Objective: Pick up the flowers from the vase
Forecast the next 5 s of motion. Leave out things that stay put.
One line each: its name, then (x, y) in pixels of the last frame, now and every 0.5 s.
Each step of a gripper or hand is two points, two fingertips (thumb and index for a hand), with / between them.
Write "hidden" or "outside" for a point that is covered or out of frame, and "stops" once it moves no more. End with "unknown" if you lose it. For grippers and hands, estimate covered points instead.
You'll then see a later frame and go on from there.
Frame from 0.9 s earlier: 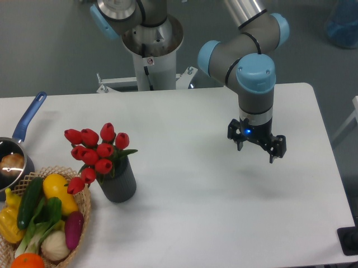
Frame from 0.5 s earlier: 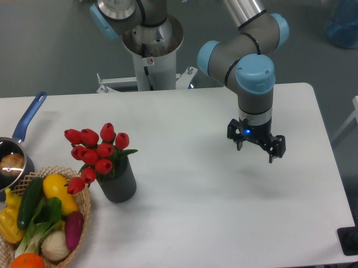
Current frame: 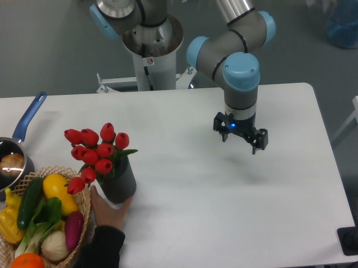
bouquet of red tulips: (99, 157) (104, 176) (106, 186) (106, 186) (106, 186) (106, 186) (104, 185) (101, 179) (97, 166) (93, 149) (107, 127)
dark grey ribbed vase: (117, 179) (122, 195) (124, 204) (124, 204) (124, 204) (124, 204) (124, 204) (123, 201) (122, 198) stops
human hand: (131, 198)/(93, 186) (136, 210)/(100, 200) (139, 217)/(103, 208) outside outside outside outside outside outside outside outside
gripper: (252, 151)/(225, 140) (247, 151)/(220, 140) (228, 155)/(200, 145) (182, 173)/(153, 155) (150, 177)/(123, 153) (142, 195)/(116, 169) (117, 197)/(99, 174) (109, 185)/(109, 185) (106, 172)/(106, 172) (100, 159)/(100, 159) (103, 137)/(103, 137)

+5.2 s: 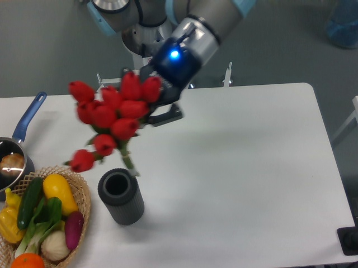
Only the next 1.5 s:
bouquet of red tulips: (115, 119) (207, 125) (253, 155) (258, 175)
gripper: (114, 131)/(114, 131) (214, 130)/(214, 130) (261, 148)/(261, 148) (266, 169)/(264, 168)

